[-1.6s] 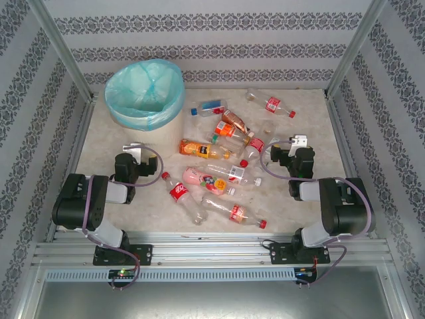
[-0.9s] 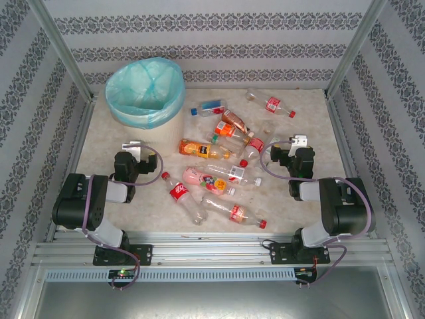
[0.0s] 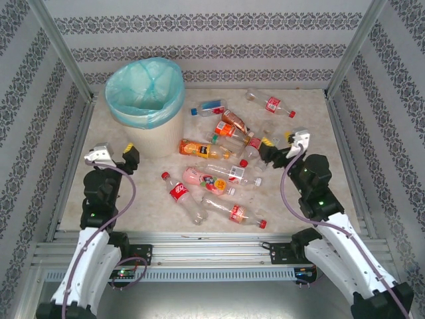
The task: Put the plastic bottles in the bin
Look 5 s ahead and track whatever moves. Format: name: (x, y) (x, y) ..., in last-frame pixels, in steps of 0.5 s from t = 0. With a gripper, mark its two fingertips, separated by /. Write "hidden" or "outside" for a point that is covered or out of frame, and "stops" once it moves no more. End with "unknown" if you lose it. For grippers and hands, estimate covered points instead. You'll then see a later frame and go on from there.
clear cola bottle with red label: (185, 199) (185, 199) (185, 199) (184, 198) (180, 200) (178, 196) (178, 187) (179, 182) (179, 180) (177, 179) (176, 178)
robot's left gripper: (111, 146)/(132, 144) (126, 154)/(145, 152) (138, 169)/(156, 172) (121, 166)/(145, 168) (116, 167)/(140, 167) (112, 167)/(137, 166) (110, 145)/(131, 147) (142, 137)/(151, 136) (145, 144)/(152, 144) (147, 147)/(154, 146) (150, 148)/(153, 148)
robot's right gripper: (263, 138)/(283, 134) (207, 199)/(220, 186) (184, 214)/(197, 200) (179, 214)/(194, 199) (178, 214)/(190, 201) (180, 210)/(187, 201) (177, 205)/(184, 197) (185, 195)/(191, 186) (183, 196)/(188, 187) stops

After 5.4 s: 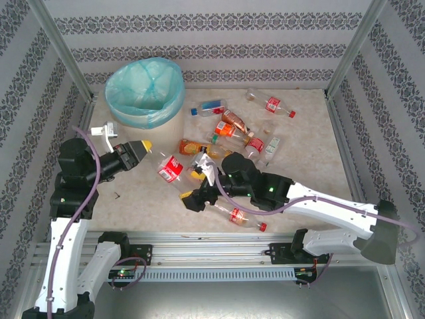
clear cola bottle with red label: (175, 173) (147, 94) (135, 60) (152, 85) (150, 103) hidden hidden hidden hidden hidden hidden
clear bottle with red-gold label: (233, 214) (233, 214) (233, 214) (233, 214) (233, 214) (233, 214) (233, 214) (233, 214) (233, 216) (233, 218) (233, 198)
robot's left gripper: (147, 144)/(150, 143) (105, 70)/(110, 69) (104, 30)/(111, 28) (138, 56)/(145, 56) (143, 65)/(157, 67) (139, 52)/(155, 54) (161, 85)/(179, 96) (160, 149)/(175, 164) (151, 158)/(168, 171) (146, 156)/(164, 168) (144, 148)/(163, 160)
robot's right gripper: (180, 197)/(191, 177) (212, 175)/(233, 157) (216, 172)/(237, 155) (211, 175)/(233, 159) (214, 177)/(234, 163) (217, 181)/(238, 168) (224, 205)/(243, 193) (218, 213)/(235, 198) (215, 218)/(230, 202) (217, 217)/(227, 205) (213, 194)/(223, 186)

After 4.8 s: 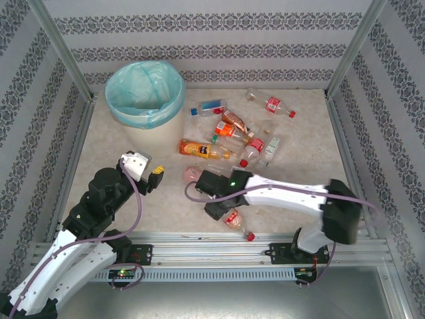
clear bottle with red-gold label: (229, 215) (238, 172) (244, 138) (245, 138) (245, 139) (247, 140) (251, 142) (257, 142) (236, 146) (206, 153) (181, 159)
pink bottle: (207, 181) (207, 181) (207, 181) (207, 181) (207, 181) (207, 181) (207, 181) (207, 181) (204, 188) (198, 200) (189, 217)
robot's left gripper: (143, 155)/(161, 166) (165, 133)/(180, 152) (222, 162)/(224, 181) (223, 164)/(223, 174) (225, 166)/(224, 175) (225, 167)/(223, 173) (227, 171)/(226, 176) (226, 164)/(228, 170) (199, 135)/(199, 135) (188, 144)/(189, 144) (169, 188)/(169, 188)
robot's right gripper: (214, 211)/(223, 201) (232, 154)/(241, 153) (248, 120)/(252, 124) (249, 122)/(252, 126) (250, 121)/(253, 126) (251, 125)/(253, 129) (253, 126)/(256, 132) (265, 123)/(269, 134) (266, 120)/(271, 132) (239, 147)/(252, 154) (203, 177)/(221, 173)

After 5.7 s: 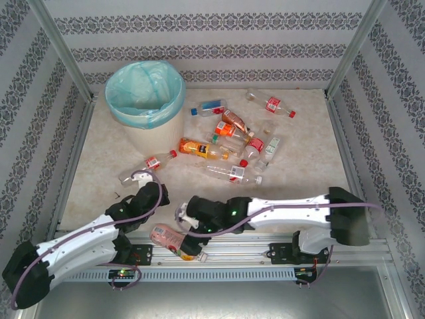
clear bottle with red-gold label: (147, 167) (151, 172) (152, 178) (150, 183) hidden (138, 193) (152, 189) (158, 187) stops
pink bottle: (175, 242) (174, 241) (180, 222) (195, 176) (203, 175) (202, 172) (163, 101) (138, 56) (152, 77) (161, 94) (164, 105)
robot's left gripper: (163, 187)/(163, 187) (129, 169)/(130, 169) (111, 169)/(129, 165) (160, 163)/(177, 171) (193, 162)/(202, 174) (190, 158)/(198, 165) (136, 95)/(154, 95) (118, 50)/(138, 49) (133, 68)/(149, 68) (143, 75)/(162, 75) (135, 68)/(155, 68)
robot's right gripper: (184, 245)/(195, 225) (173, 252)/(183, 231) (177, 250)/(184, 236) (197, 196)/(206, 185) (206, 196)/(213, 183) (204, 198)/(215, 177) (210, 181)/(229, 162) (208, 182)/(228, 163) (212, 181)/(231, 162) (211, 182)/(231, 164) (204, 182)/(224, 164)

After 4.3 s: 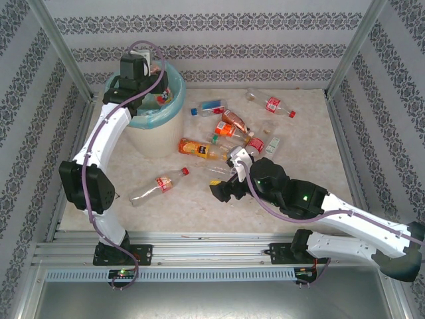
clear bottle with red-gold label: (158, 187) (158, 187) (158, 187) (158, 187) (158, 187) (161, 191) (162, 167) (154, 118) (139, 66) (145, 91) (151, 104)
pink bottle: (159, 87) (164, 105) stops
robot's left gripper: (144, 77)/(161, 76) (139, 70)/(159, 69) (124, 101)/(145, 104) (150, 170)/(165, 184) (157, 180)/(169, 199) (159, 183)/(168, 197) (165, 182)/(172, 192) (153, 105)/(167, 114) (127, 60)/(143, 61) (116, 63)/(137, 62) (111, 61)/(132, 59)
robot's right gripper: (211, 181)/(231, 163) (207, 182)/(227, 164) (196, 182)/(216, 169) (189, 172)/(210, 166) (206, 174)/(227, 168) (208, 177)/(230, 171) (212, 177)/(233, 171) (221, 172)/(243, 165) stops

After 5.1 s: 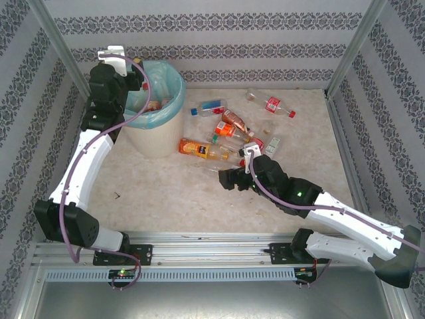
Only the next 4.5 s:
clear bottle with white cap: (230, 173) (230, 173) (230, 174) (231, 174) (229, 169) (217, 143) (199, 115) (157, 82) (152, 84) (161, 95)
robot's left gripper: (115, 61)/(136, 61) (221, 121)/(228, 143) (245, 174)/(244, 193) (248, 167)/(249, 186) (244, 174)/(244, 190) (247, 160)/(250, 176) (209, 90)/(222, 103) (134, 41)/(151, 44) (133, 60)/(157, 61) (128, 64)/(147, 63)
robot's right gripper: (222, 170)/(244, 163) (265, 153)/(288, 152) (292, 167)/(318, 168) (288, 171)/(314, 171) (287, 171)/(313, 171) (280, 169)/(304, 168) (244, 151)/(263, 145) (188, 156)/(205, 145) (201, 158)/(220, 148) (197, 159)/(216, 149)

